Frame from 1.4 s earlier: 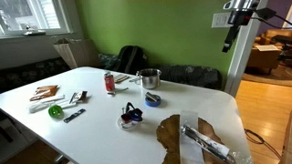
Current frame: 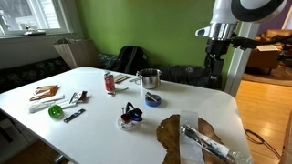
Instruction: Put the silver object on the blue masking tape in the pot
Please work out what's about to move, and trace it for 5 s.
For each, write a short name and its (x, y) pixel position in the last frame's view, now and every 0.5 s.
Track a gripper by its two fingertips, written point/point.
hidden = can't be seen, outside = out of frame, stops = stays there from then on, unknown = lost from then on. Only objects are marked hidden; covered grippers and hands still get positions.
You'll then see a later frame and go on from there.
small silver metal object: (151, 97) (151, 97) (151, 97) (151, 97) (151, 97) (151, 97) (151, 97) (151, 97) (151, 97) (149, 95) (141, 77)
gripper: (206, 77)/(211, 84) (190, 68)/(190, 76) (171, 77)/(168, 86) (168, 81)/(165, 90) (160, 86)/(153, 94) (156, 91)/(149, 98) (158, 94)/(152, 100) (156, 97)/(150, 102) (156, 97)/(151, 100) (154, 97)/(151, 99) (144, 77)/(140, 79)

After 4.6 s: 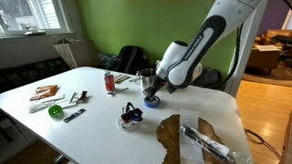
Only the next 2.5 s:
small silver metal object: (149, 95) (142, 75) (144, 64) (145, 62) (147, 69) (148, 73)
gripper: (152, 96)/(149, 98) (145, 72)/(142, 74) (147, 65)/(143, 66) (149, 63)/(145, 64) (151, 66)/(148, 67) (153, 64)/(145, 67)

